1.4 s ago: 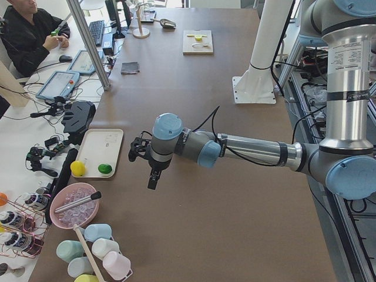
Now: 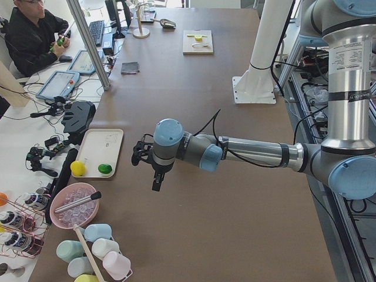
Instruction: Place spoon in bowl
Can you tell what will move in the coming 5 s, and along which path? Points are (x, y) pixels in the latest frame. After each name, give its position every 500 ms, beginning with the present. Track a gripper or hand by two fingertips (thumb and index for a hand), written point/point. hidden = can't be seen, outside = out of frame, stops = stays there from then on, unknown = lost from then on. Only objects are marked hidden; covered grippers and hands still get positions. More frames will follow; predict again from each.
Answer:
steel muddler with black tip: (78, 202) (78, 202) (78, 202) (78, 202) (78, 202) (77, 202) (70, 200) (62, 199) (59, 197) (62, 194) (59, 196)
hand of seated person on the right: (63, 39)/(65, 45) (63, 39)/(65, 45) (63, 39)/(65, 45) (63, 39)/(65, 45) (63, 39)/(65, 45) (64, 39)/(65, 45) (64, 38)/(66, 44) (65, 38)/(67, 44) (67, 36)/(70, 41) (68, 32)/(73, 37) (63, 32)/(68, 36)
hand with red bracelet on the left: outside outside outside outside outside (68, 213)/(69, 201) (63, 206)/(62, 197) (57, 198)/(55, 192) (58, 190)/(54, 187) (66, 185)/(59, 183) (63, 188)/(56, 186)
robot's left gripper: (157, 187)/(162, 168) (157, 188)/(162, 168) (157, 188)/(162, 168) (156, 187)/(162, 168) (153, 182)/(159, 163) (147, 172)/(154, 154) (145, 162)/(151, 145) (154, 157)/(158, 141) (160, 152)/(164, 137) (171, 156)/(174, 141) (177, 157)/(180, 146)
robot's right gripper: (182, 8)/(182, 4) (182, 8)/(182, 4) (182, 8)/(182, 4) (182, 8)/(182, 4) (181, 7)/(181, 4) (178, 6)/(177, 2) (177, 6)/(176, 2) (176, 8)/(176, 4) (176, 11)/(176, 7) stops

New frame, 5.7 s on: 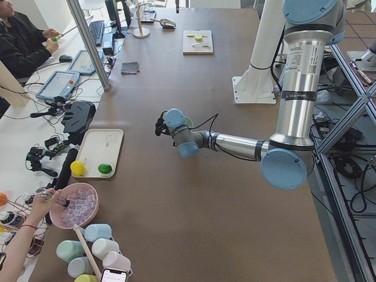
light green bowl: (183, 125) (181, 108) (178, 91) (180, 88) (181, 88) stops
steel muddler with black tip: (55, 199) (61, 206) (66, 213) stops
hand of seated person on the left: (52, 39)/(58, 43) (55, 41)/(61, 45) (58, 44)/(63, 47) (59, 44)/(64, 47) stops
hand with red bracelet on the left: (60, 192)/(53, 190) (55, 218)/(54, 211) (49, 243)/(55, 233) outside outside outside outside outside outside outside outside
robot's left gripper: (179, 140)/(179, 139) (168, 112)/(168, 111) (176, 97)/(176, 97) (182, 95)/(182, 94) (182, 96)/(183, 93) (177, 92)/(178, 81) (170, 86)/(172, 75) (167, 88)/(169, 76) stops
robot's right gripper: (177, 13)/(176, 10) (178, 16)/(177, 12) (179, 18)/(178, 14) (180, 19)/(179, 16) (181, 21)/(180, 18) (183, 27)/(182, 23) (188, 36)/(187, 30) (192, 40)/(192, 35) (193, 45)/(192, 39) (194, 47)/(193, 41) (197, 47)/(196, 42)

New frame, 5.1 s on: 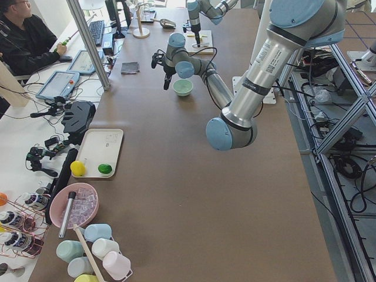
white spoon: (201, 44) (198, 41) (194, 39) (191, 36) (181, 48) (172, 61) (174, 76) (175, 80) (177, 84) (178, 89) (178, 89)
robot's left gripper: (165, 90)/(168, 78) (166, 90)/(169, 78) (165, 90)/(168, 78) (157, 99)/(163, 88) (149, 123)/(156, 111) (145, 145)/(152, 132) (143, 153)/(149, 139) (142, 153)/(147, 139) (141, 153)/(147, 139) (143, 153)/(149, 138) (145, 149)/(150, 135)
robot's right gripper: (198, 47)/(197, 42) (198, 46)/(198, 44) (196, 43)/(196, 42) (187, 38)/(187, 37) (175, 47)/(175, 46) (167, 62)/(167, 61) (170, 77)/(169, 76) (175, 84)/(175, 82) (177, 86)/(176, 83) (168, 70)/(166, 64) (164, 38)/(162, 33)

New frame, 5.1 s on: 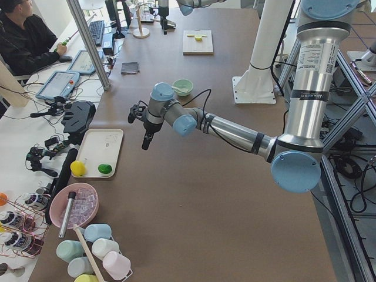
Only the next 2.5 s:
robot's left gripper: (145, 149)/(150, 135) (146, 149)/(151, 134) (143, 161)/(149, 145) (153, 183)/(158, 164) (156, 187)/(161, 167) (157, 189)/(162, 169)
robot's right gripper: (164, 35)/(162, 30) (170, 17)/(167, 12) (176, 12)/(173, 7) (178, 9)/(176, 5) (181, 5)/(180, 0) (182, 5)/(181, 0)

